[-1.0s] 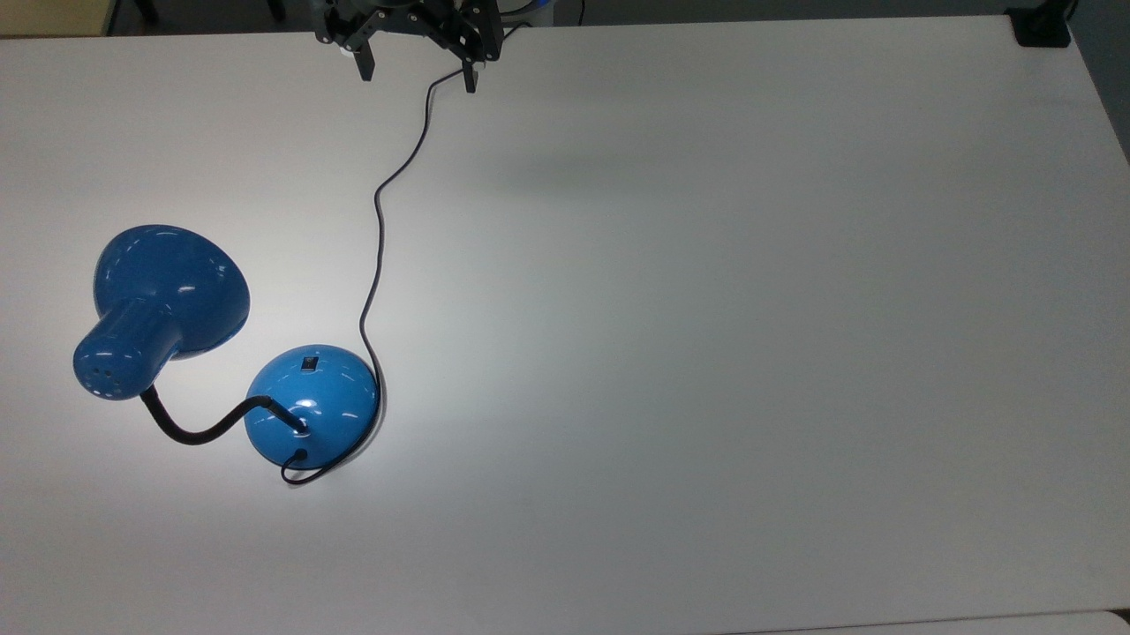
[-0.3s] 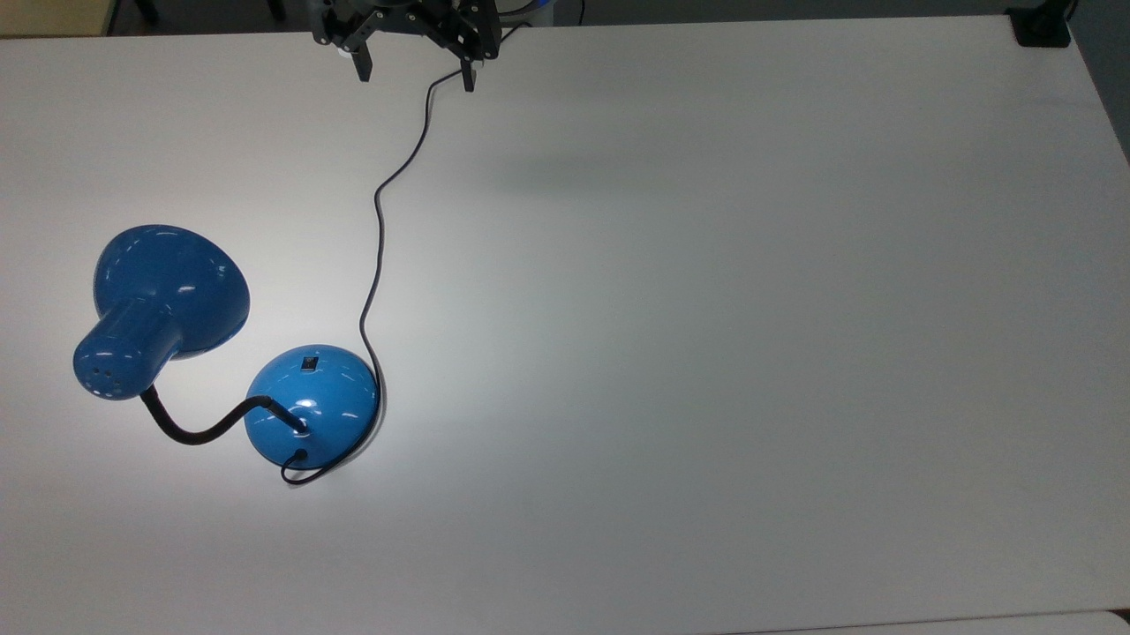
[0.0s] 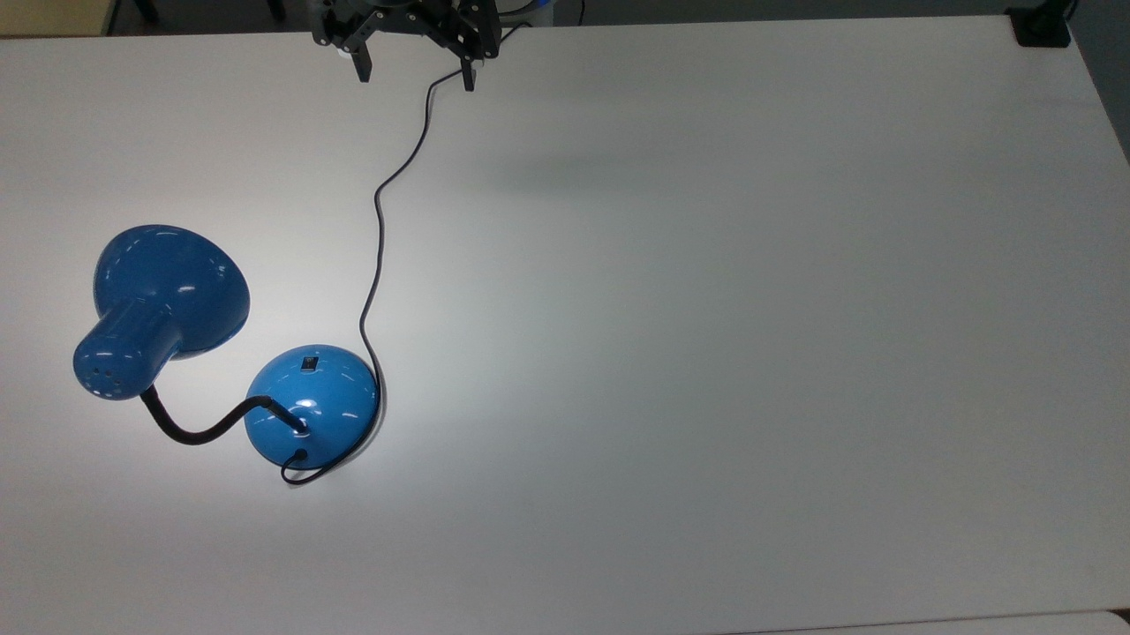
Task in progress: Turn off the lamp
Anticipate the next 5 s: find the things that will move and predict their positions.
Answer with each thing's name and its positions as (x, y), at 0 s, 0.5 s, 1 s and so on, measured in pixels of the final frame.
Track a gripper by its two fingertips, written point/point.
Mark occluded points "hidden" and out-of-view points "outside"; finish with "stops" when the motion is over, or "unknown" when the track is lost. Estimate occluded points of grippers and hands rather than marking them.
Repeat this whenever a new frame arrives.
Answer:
gripper: (370, 75)/(465, 82) (398, 87)/(436, 88) (417, 89)/(418, 89) (403, 112)/(404, 112) (363, 199)/(364, 199) (334, 278)/(334, 278) (301, 316)/(302, 316) (302, 334)/(303, 334) (302, 345)/(303, 345) (305, 354)/(306, 354) (309, 356)/(309, 356)

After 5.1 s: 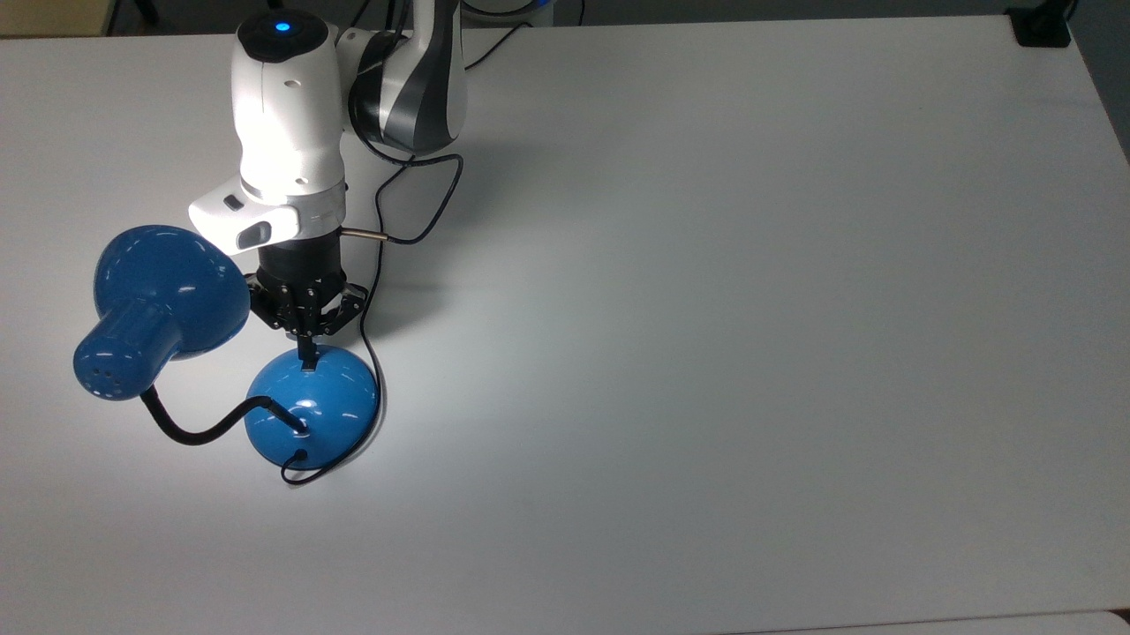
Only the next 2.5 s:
gripper: (309, 356)/(309, 356) (310, 358)/(311, 358) (348, 319)/(348, 319) (455, 202)/(456, 202) (458, 108)/(491, 104) (412, 77)/(510, 72)

